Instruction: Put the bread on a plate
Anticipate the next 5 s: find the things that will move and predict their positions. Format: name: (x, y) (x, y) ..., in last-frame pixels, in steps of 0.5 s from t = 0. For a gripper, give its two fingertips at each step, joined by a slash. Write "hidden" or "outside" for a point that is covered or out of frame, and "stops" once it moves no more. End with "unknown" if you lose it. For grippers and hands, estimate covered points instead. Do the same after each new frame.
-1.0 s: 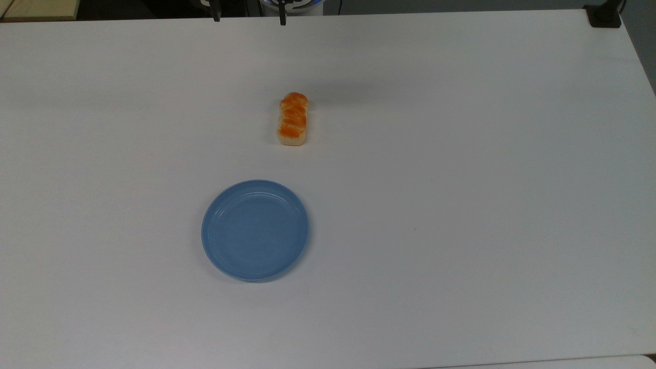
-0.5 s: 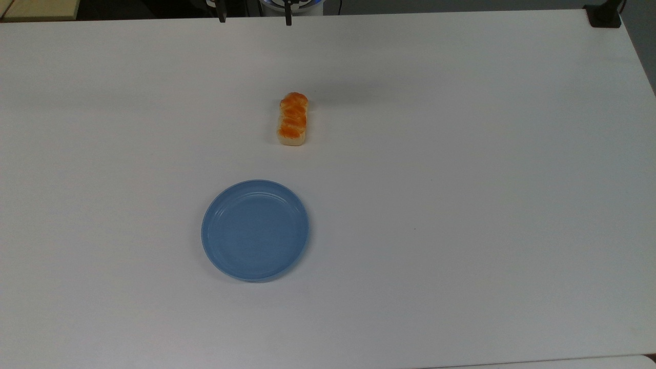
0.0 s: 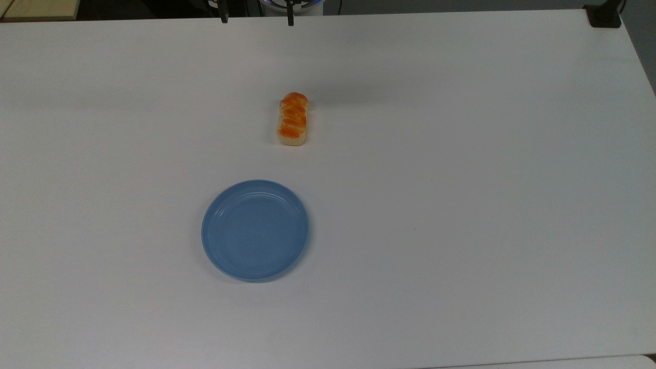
black robot gripper: (224, 23)/(291, 25) (231, 20)/(296, 23) (232, 20)/(297, 22) (234, 19)/(297, 22) (237, 22)/(299, 24) (260, 45)/(316, 46) (261, 93)/(310, 98) (259, 113)/(306, 119) (265, 112)/(310, 119) (272, 118)/(310, 124) (280, 118)/(305, 123)

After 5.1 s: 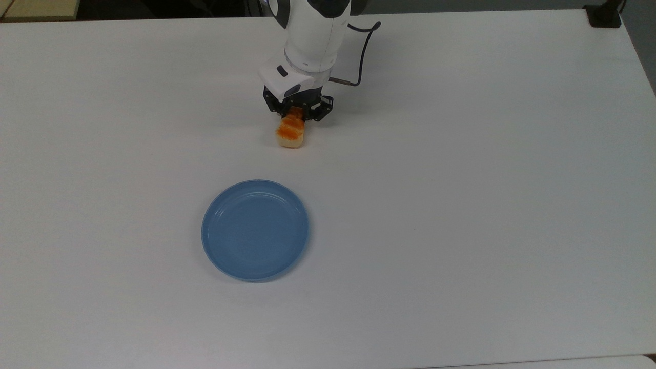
golden bread roll: (293, 121) (278, 129) (263, 165) (259, 194) (257, 212) (259, 222) stops
black robot gripper: (282, 118)/(303, 122) (267, 126)/(291, 134) (252, 160)/(276, 171) (248, 189)/(271, 200) (247, 207)/(271, 219) (240, 213)/(275, 228) (219, 169)/(273, 186) (206, 122)/(266, 139) outside outside (217, 0)/(286, 4)

